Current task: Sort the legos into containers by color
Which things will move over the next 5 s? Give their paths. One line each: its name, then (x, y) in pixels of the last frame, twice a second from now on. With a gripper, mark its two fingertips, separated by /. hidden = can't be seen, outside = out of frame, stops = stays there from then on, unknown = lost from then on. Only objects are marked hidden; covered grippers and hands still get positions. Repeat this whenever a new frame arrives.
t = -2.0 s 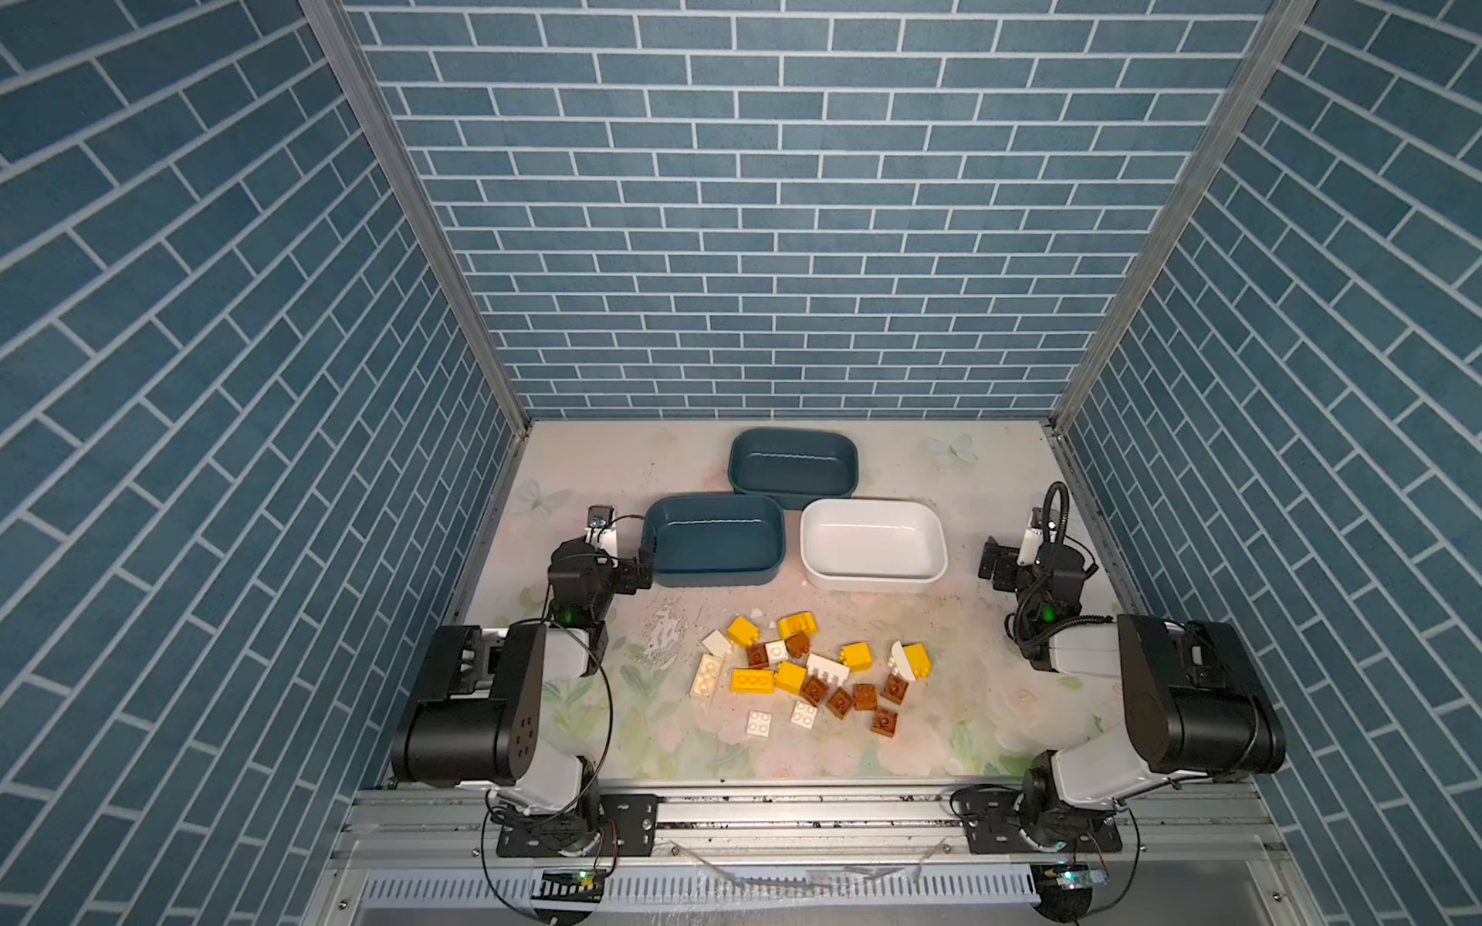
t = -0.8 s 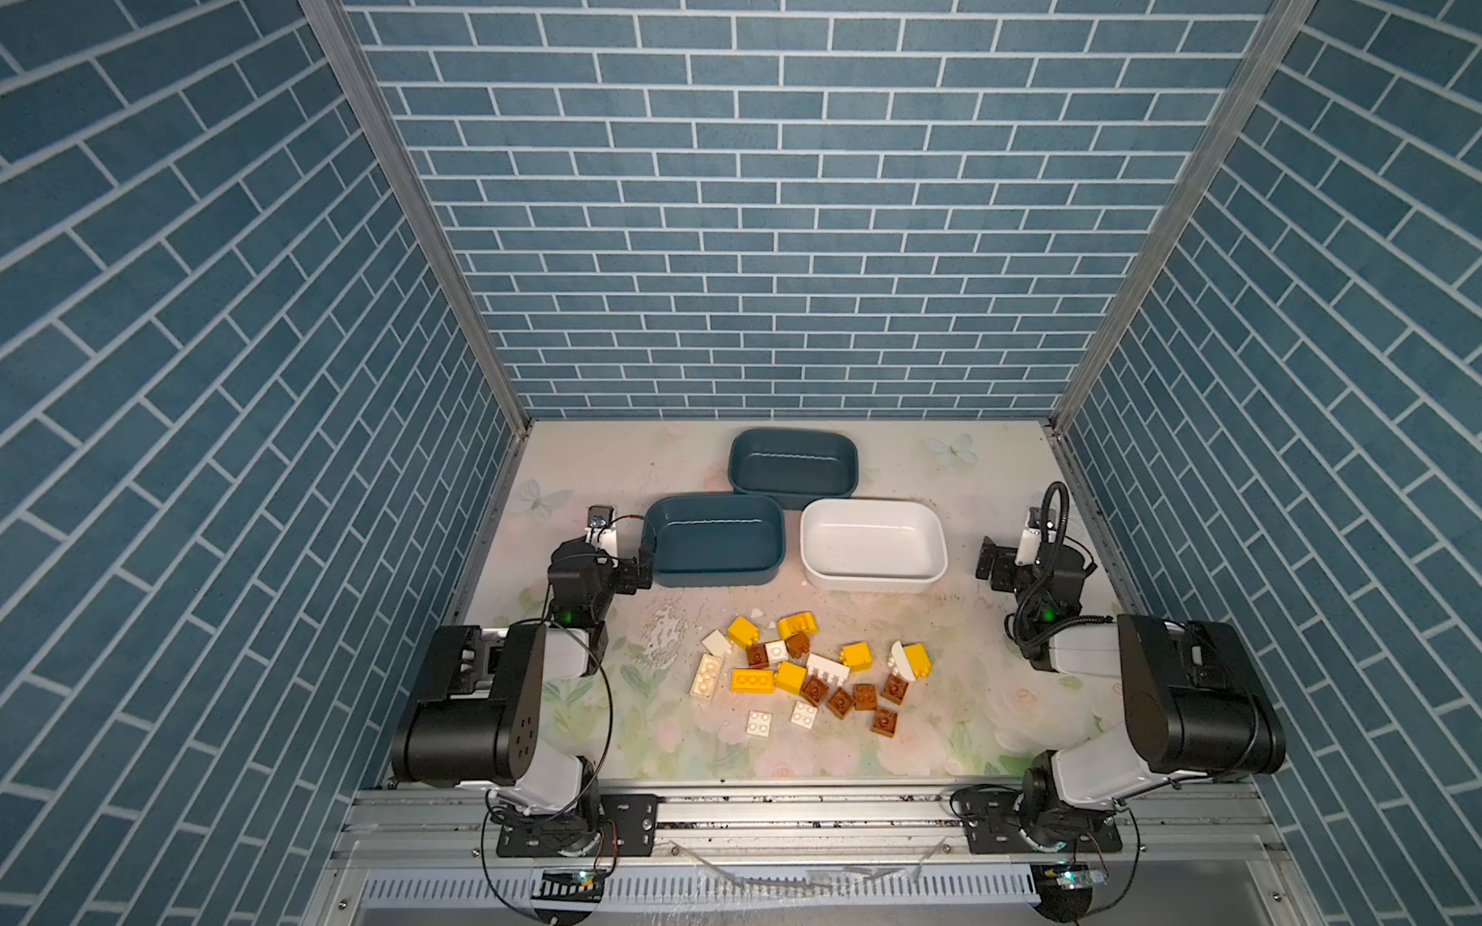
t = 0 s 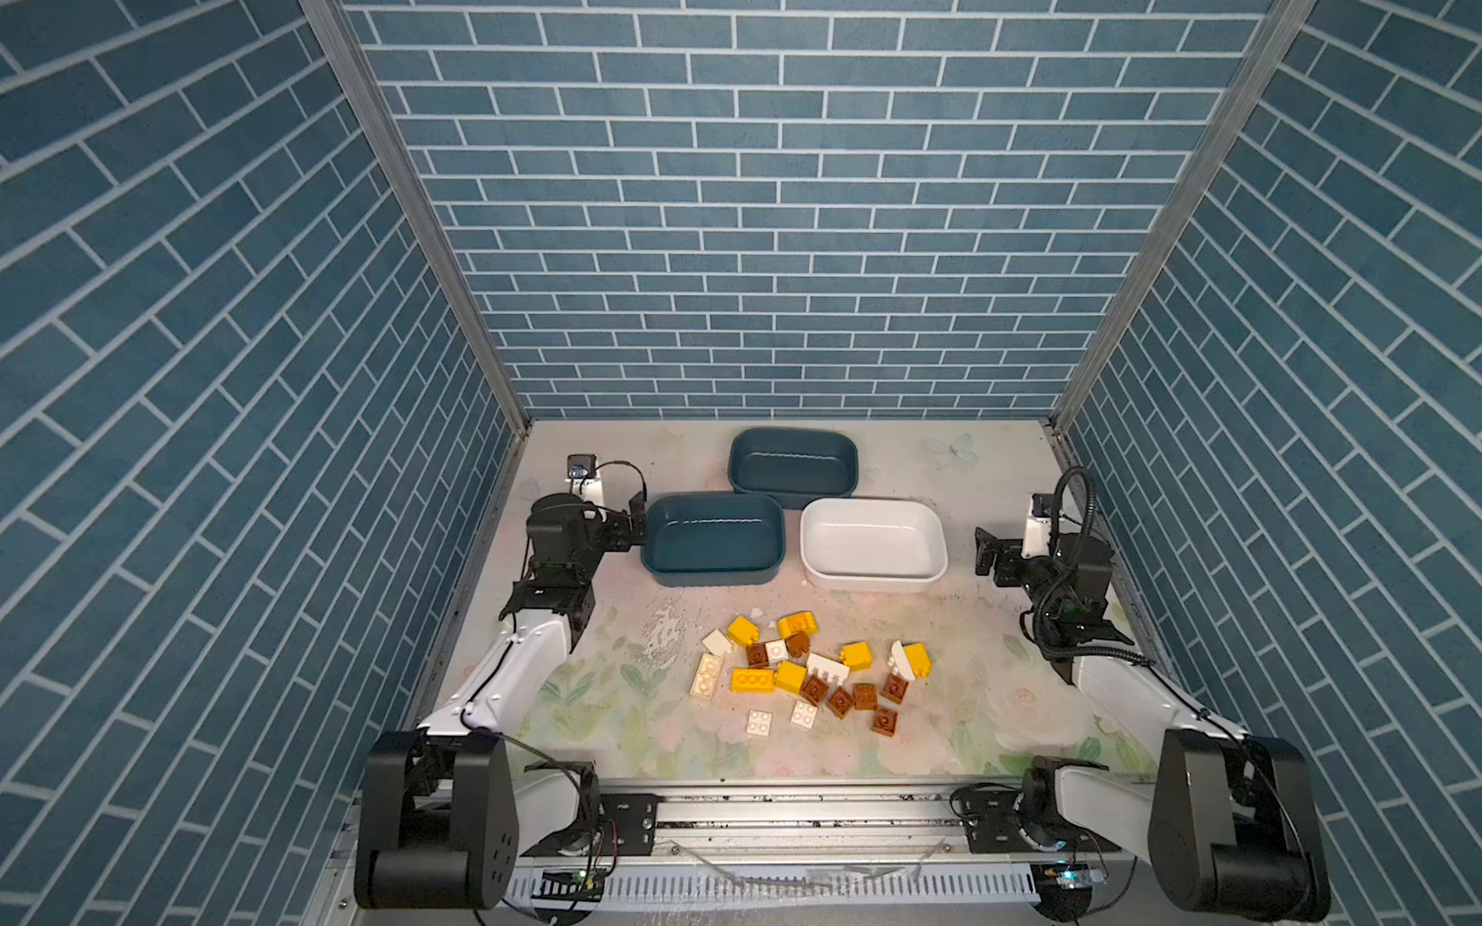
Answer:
long white lego brick: (706, 674) (706, 674) hidden hidden hidden hidden hidden (671, 549) hidden hidden (671, 546)
robot's left gripper: (583, 496)/(642, 497) (628, 570)/(685, 569) (667, 672)/(719, 679) (687, 676)/(719, 685) (698, 670)/(716, 676) (680, 577)/(700, 581) (660, 546)/(678, 546) (652, 545)/(687, 542) (661, 628)/(702, 618) (679, 656)/(715, 637) (694, 650)/(728, 629)
robot's right gripper: (976, 531)/(1035, 530) (924, 566)/(974, 547) (892, 624)/(933, 595) (897, 640)/(939, 609) (900, 641)/(945, 611) (892, 616)/(937, 587) (891, 602)/(938, 575) (893, 604)/(940, 577) (888, 606)/(934, 580) stops

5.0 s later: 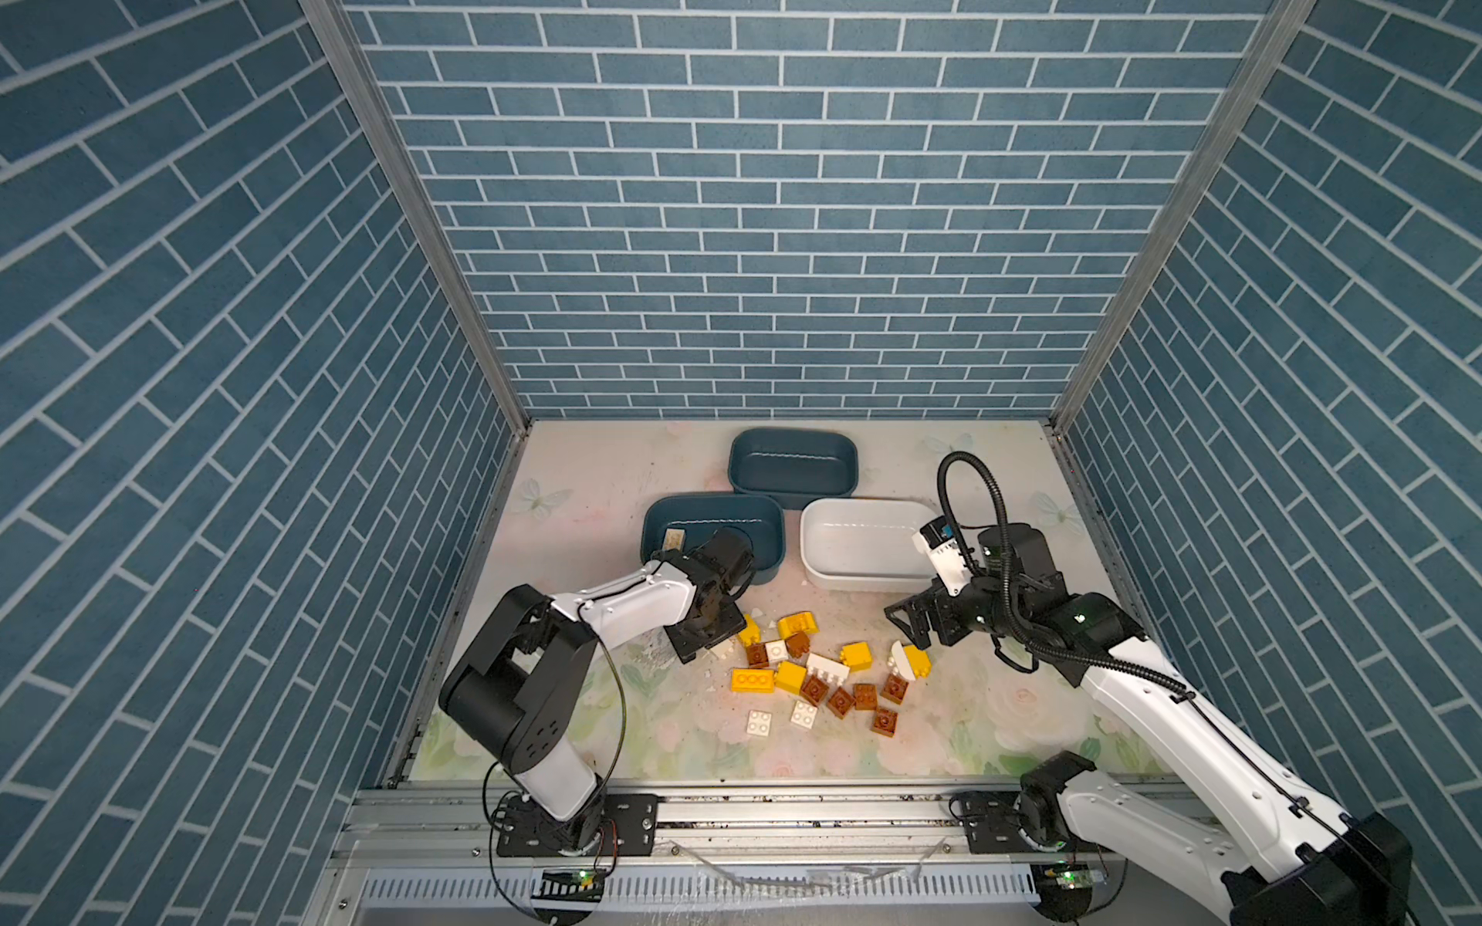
small white lego brick: (718, 644) (718, 644) hidden hidden (702, 537) hidden hidden (704, 537) stops
yellow lego brick: (746, 630) (746, 630) (746, 630) (746, 630) (746, 630) (746, 630) (746, 630) hidden (746, 618) (751, 547) (755, 482)
robot's left gripper: (694, 650)/(728, 630) (701, 656)/(729, 641) (698, 652)/(715, 645) (679, 559)/(698, 557) (689, 532)/(710, 532) (683, 548)/(725, 543) (713, 625)/(758, 610) (729, 641)/(761, 629) (729, 635)/(747, 630) (743, 529)/(762, 528) (749, 474)/(766, 476)
robot's right gripper: (887, 613)/(931, 586) (888, 614)/(933, 587) (889, 614)/(934, 587) (860, 578)/(901, 559) (840, 576)/(877, 558) (842, 575)/(881, 558) (843, 580)/(882, 562) (849, 592)/(889, 573) (850, 596)/(890, 578) (848, 570)/(888, 552) (856, 545)/(898, 531)

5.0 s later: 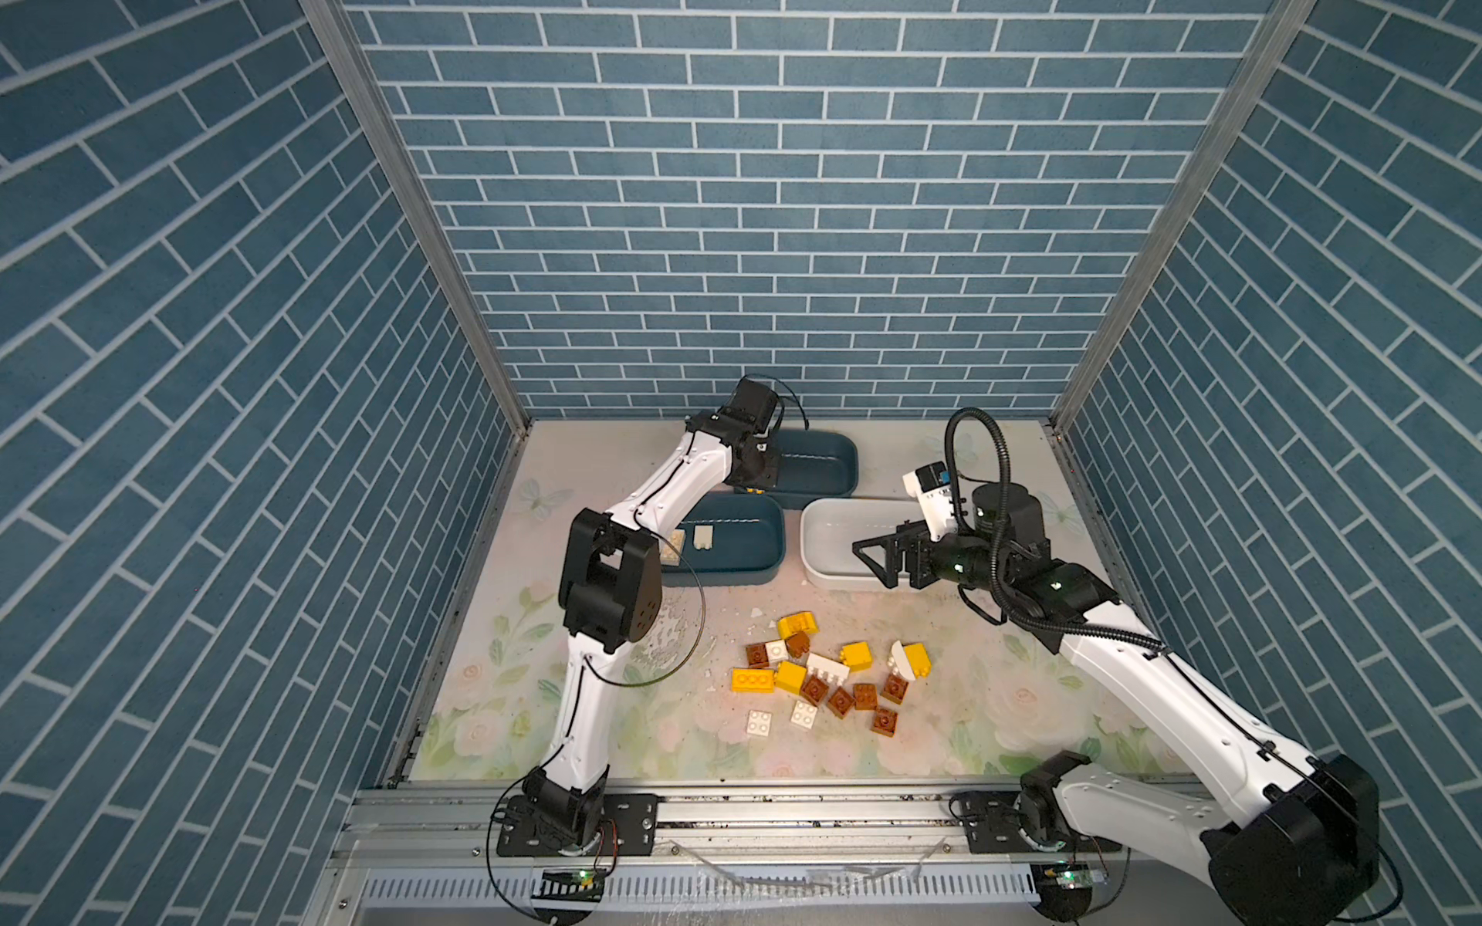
brown square lego brick: (757, 655) (757, 655) (757, 655) (757, 655) (757, 655) (757, 655) (757, 655) (755, 655) hidden hidden (836, 544)
robot's left gripper: (750, 475)/(766, 478) (742, 460)/(758, 462) (729, 466)/(766, 468) (722, 584)/(766, 581) (726, 652)/(767, 646) (739, 656)/(768, 652) (729, 659)/(753, 659) (734, 652)/(752, 653) (782, 564)/(800, 565) (824, 527)/(841, 528) (802, 531)/(841, 537)
robot's right gripper: (855, 546)/(897, 531) (864, 549)/(906, 537) (866, 551)/(908, 540) (862, 563)/(901, 551) (858, 575)/(896, 565) (858, 575)/(897, 567) (858, 576)/(897, 568) (860, 580)/(899, 572) (872, 564)/(913, 559) (886, 556)/(930, 551) (891, 563)/(935, 558)

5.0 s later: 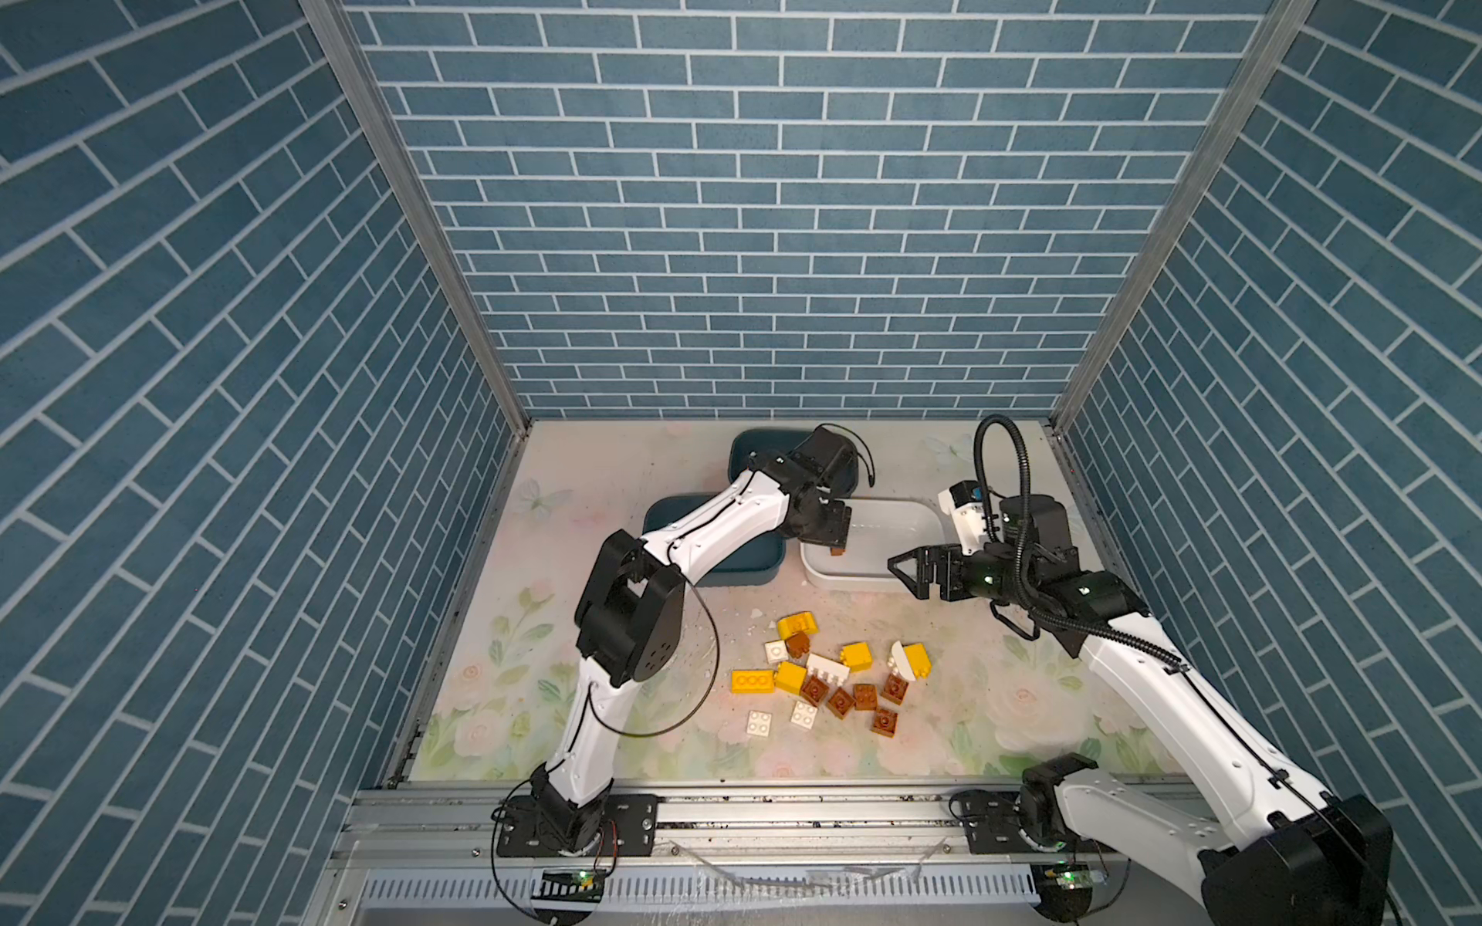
long yellow lego brick: (750, 681) (750, 681) (750, 681) hidden hidden hidden hidden (763, 477) stops
robot's left gripper: (802, 531)/(841, 537) (756, 598)/(787, 623) (746, 653)/(760, 688) (752, 668)/(761, 700) (753, 672)/(758, 691) (762, 621)/(769, 639) (768, 495)/(782, 505) (760, 458)/(776, 460) (763, 466)/(778, 466) (753, 471)/(784, 472) (734, 518)/(775, 520)
robot's right gripper: (891, 563)/(935, 558) (885, 572)/(926, 564) (883, 594)/(922, 586) (885, 602)/(924, 594) (885, 605)/(925, 597) (885, 602)/(924, 593) (878, 574)/(917, 566) (878, 568)/(918, 562) stops

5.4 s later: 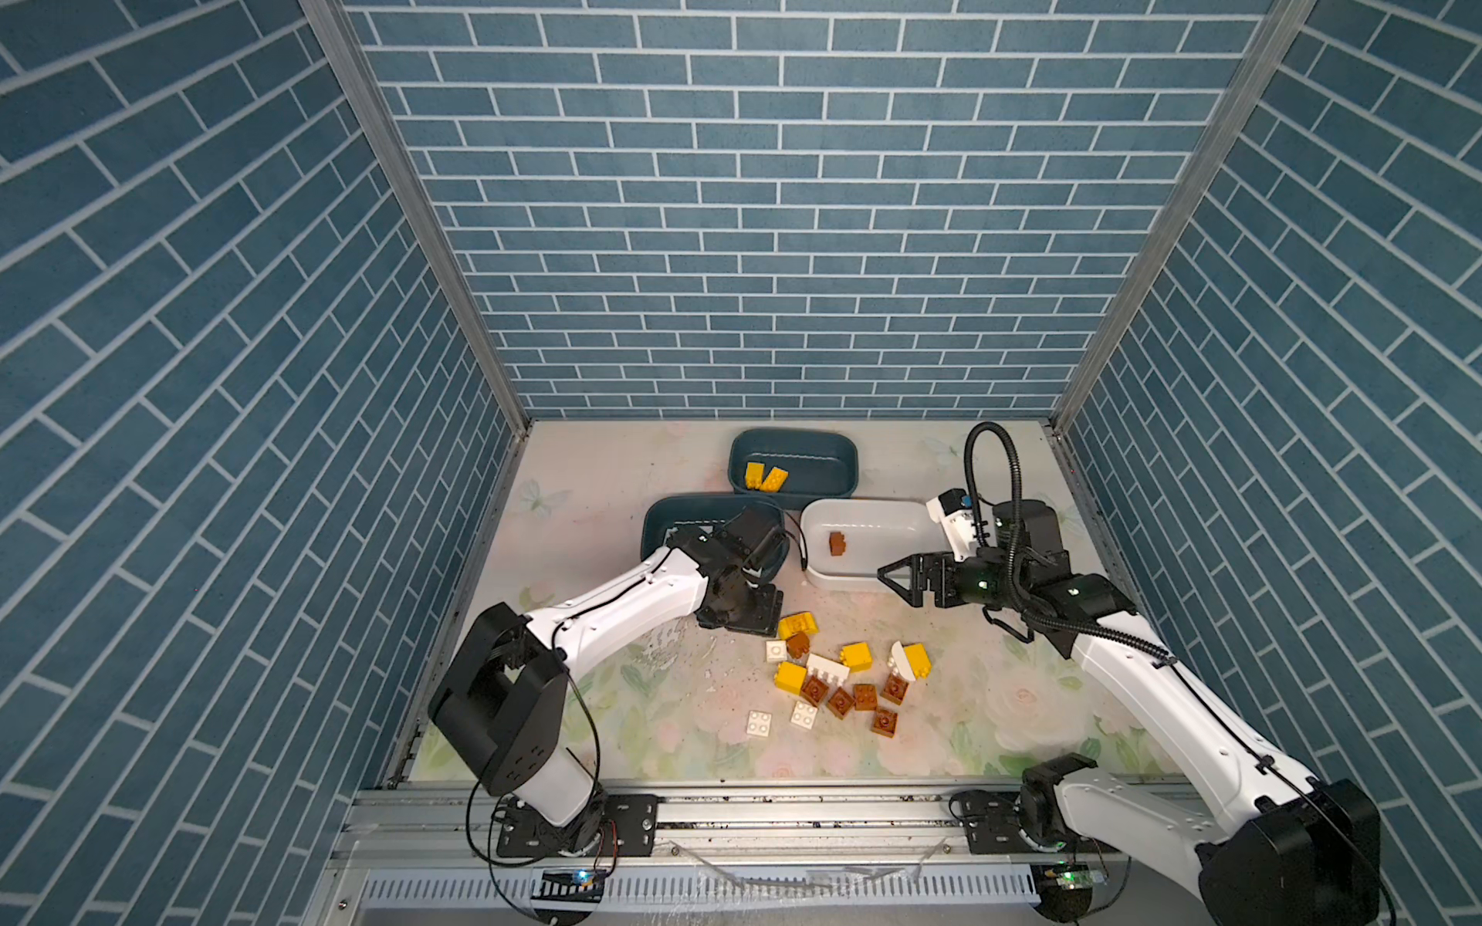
small white lego brick: (776, 651) hidden hidden hidden hidden hidden hidden hidden hidden hidden (690, 556)
robot's left gripper: (733, 620)/(773, 625) (753, 653)/(787, 659) (757, 652)/(792, 658) (755, 649)/(784, 654) (754, 650)/(771, 655) (752, 596)/(769, 601) (709, 545)/(727, 547) (689, 549)/(710, 553) (683, 549)/(718, 552) (712, 628)/(751, 632) (734, 699)/(775, 710)

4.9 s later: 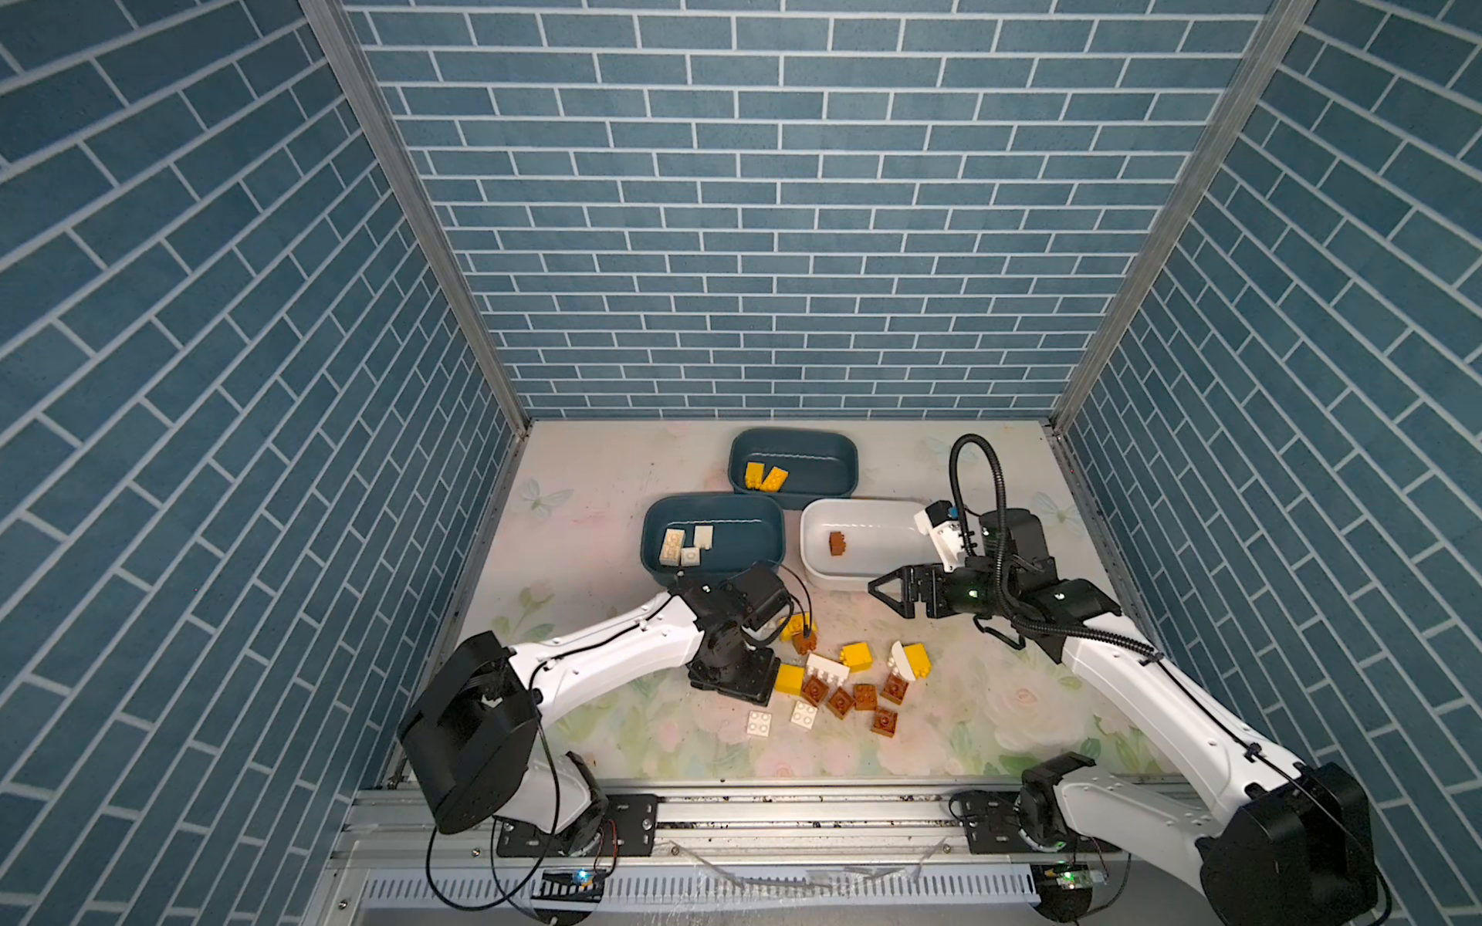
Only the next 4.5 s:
white square lego brick: (760, 725) hidden hidden hidden hidden (720, 537) (720, 541) hidden hidden (720, 542)
robot's left gripper: (728, 688)/(768, 698) (742, 720)/(782, 730) (746, 724)/(772, 730) (746, 707)/(765, 712) (725, 585)/(744, 587) (717, 537)/(734, 539) (708, 532)/(735, 533) (713, 530)/(749, 532) (752, 610)/(785, 630) (764, 617)/(785, 644)

